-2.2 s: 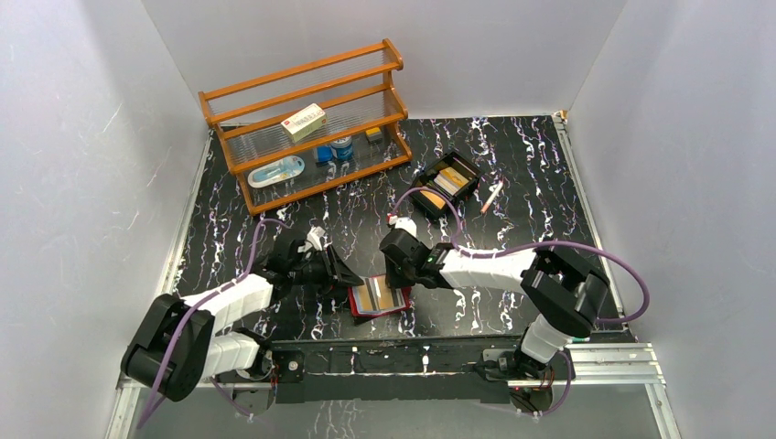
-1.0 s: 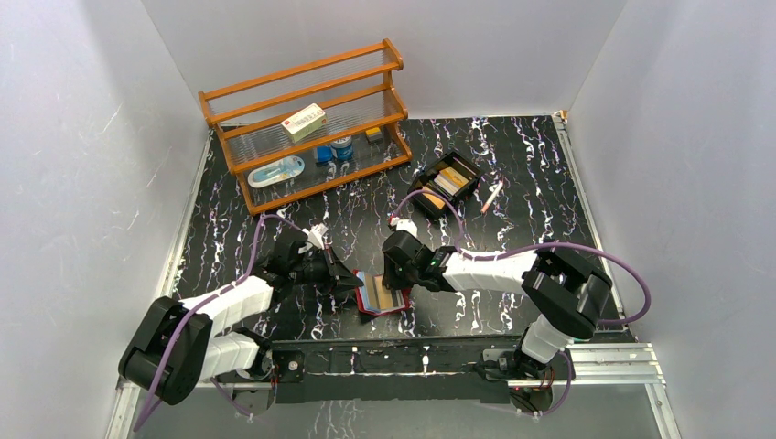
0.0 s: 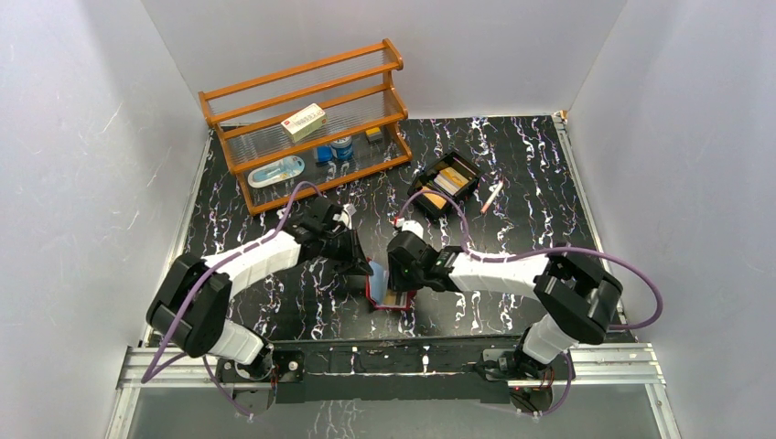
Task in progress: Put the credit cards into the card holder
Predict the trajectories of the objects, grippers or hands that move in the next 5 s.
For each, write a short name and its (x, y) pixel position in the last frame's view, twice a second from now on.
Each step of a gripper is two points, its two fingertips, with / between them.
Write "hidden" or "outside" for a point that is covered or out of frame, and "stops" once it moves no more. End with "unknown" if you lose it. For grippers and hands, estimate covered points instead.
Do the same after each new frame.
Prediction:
black card tray: (445, 184) (445, 184) (443, 186) (443, 186) (442, 186) (441, 186) (439, 188) (438, 190) (432, 192) stops
robot's left gripper: (371, 273)/(372, 272) (371, 279)/(373, 278) (367, 288)/(369, 288) stops
robot's right gripper: (390, 283)/(400, 282) (417, 222)/(433, 219) (432, 176)/(446, 168) (447, 183)/(461, 174) (442, 185)/(456, 176) (447, 179)/(452, 177) (451, 173)/(451, 173) (450, 176)/(450, 176) (446, 175)/(446, 175) (440, 176)/(440, 176) (440, 176)/(440, 176)

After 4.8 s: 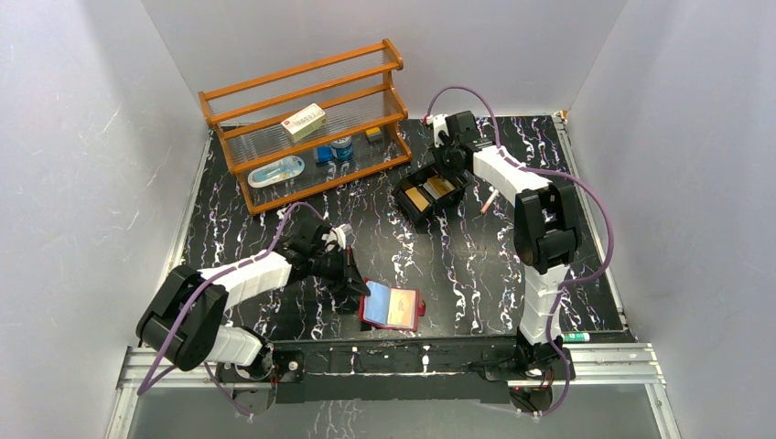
gold card with black stripe: (443, 184) (447, 175) (444, 172) (415, 233) (392, 281) (390, 288) (390, 292) (391, 297) (391, 300) (390, 299) (383, 300)
robot's left gripper: (368, 293)/(370, 292) (367, 287)/(368, 287) (362, 286)/(365, 285) (355, 288)/(359, 286) (353, 296)/(354, 295) stops
robot's right gripper: (440, 176)/(440, 176) (448, 164)/(448, 164) (445, 164)/(445, 164) (410, 230)/(410, 230) (394, 273)/(394, 273) (392, 279)/(392, 279) (393, 284)/(393, 284) (398, 292)/(398, 292) (395, 293)/(395, 293) (395, 289)/(395, 289) (387, 294)/(387, 294)

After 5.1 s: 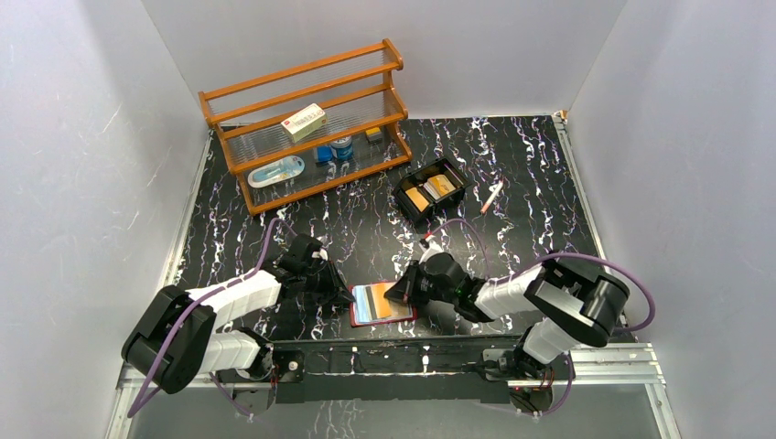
robot's right gripper: (386, 293)/(386, 293) (378, 294)/(380, 295) (380, 294)/(384, 295) (378, 297)/(378, 297) (373, 263)/(387, 260) (423, 187)/(442, 179) (426, 196)/(445, 184) (429, 191)/(447, 180) (435, 186)/(439, 184) stops

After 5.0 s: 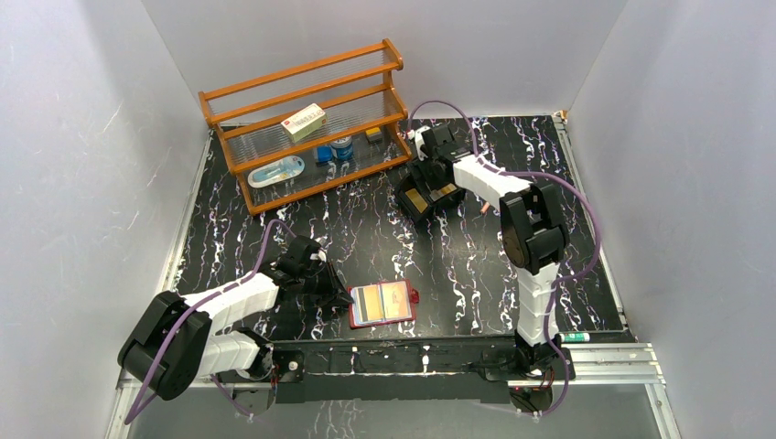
gold card with black stripe: (440, 184) (440, 184) (436, 186) (432, 186) (432, 186) (436, 182) (442, 174) (434, 183) (403, 214) (392, 226) (376, 261)
robot's left gripper: (351, 300)/(352, 300) (351, 300)/(352, 300) (351, 300)/(352, 300) (351, 300)/(352, 300) (351, 300)/(352, 300) (351, 300)/(352, 300) (351, 301)/(352, 300) (346, 292)/(357, 286) (369, 237)/(381, 227) (381, 219)/(382, 218) (365, 263)/(366, 262)
robot's right gripper: (425, 190)/(445, 180) (427, 186)/(437, 181) (426, 184)/(435, 180) (434, 178)/(435, 178) (438, 179)/(438, 179) (442, 177)/(442, 177) (444, 164)/(444, 164) (437, 176)/(437, 176) (406, 213)/(406, 213) (399, 219)/(399, 219) (400, 254)/(411, 256)

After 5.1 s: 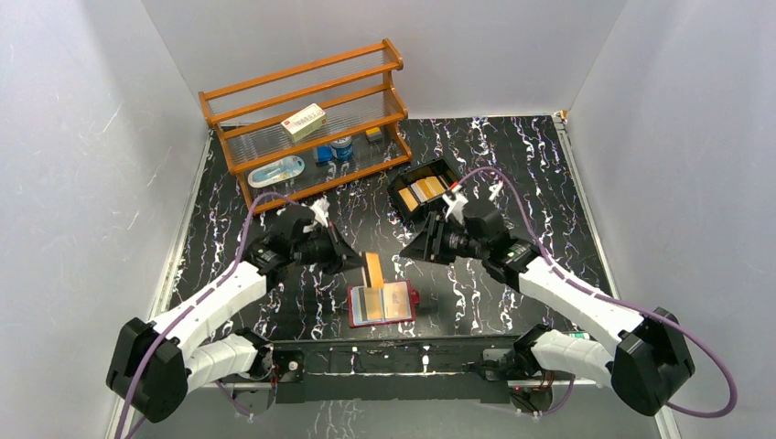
gold card with black stripe: (372, 270) (370, 298) (375, 299) (376, 300) (377, 299) (378, 302) (381, 303) (382, 302) (385, 302) (388, 304) (391, 304)
robot's left gripper: (366, 262)/(367, 261) (363, 289)/(364, 288) (369, 291)/(370, 290) (370, 293)/(371, 292) (372, 290)/(373, 289) (372, 294)/(373, 293) (373, 295)/(374, 295) (375, 293)/(376, 293) (374, 295)/(381, 291) stops
robot's right gripper: (400, 253)/(410, 255) (401, 290)/(417, 289) (402, 293)/(414, 292) (403, 293)/(413, 292) (404, 293)/(412, 292) (404, 293)/(412, 292) (404, 293)/(412, 292) (403, 293)/(411, 292) (402, 292)/(413, 292) (401, 294)/(415, 293) (401, 299)/(412, 298)

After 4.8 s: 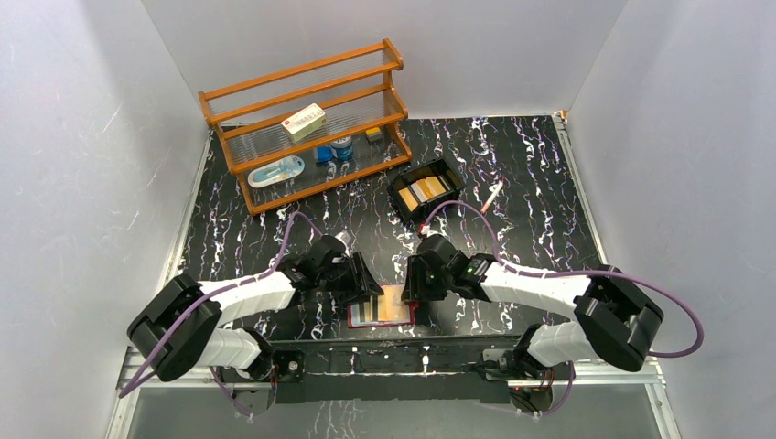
robot's left gripper: (370, 298)/(382, 292) (379, 300)/(391, 295) (385, 300)/(397, 296) (384, 298)/(397, 293) (364, 298)/(380, 293) (358, 298)/(375, 293) (363, 298)/(380, 293) (357, 300)/(374, 294) (357, 300)/(375, 294) (366, 299)/(384, 293) (386, 292)/(400, 285)

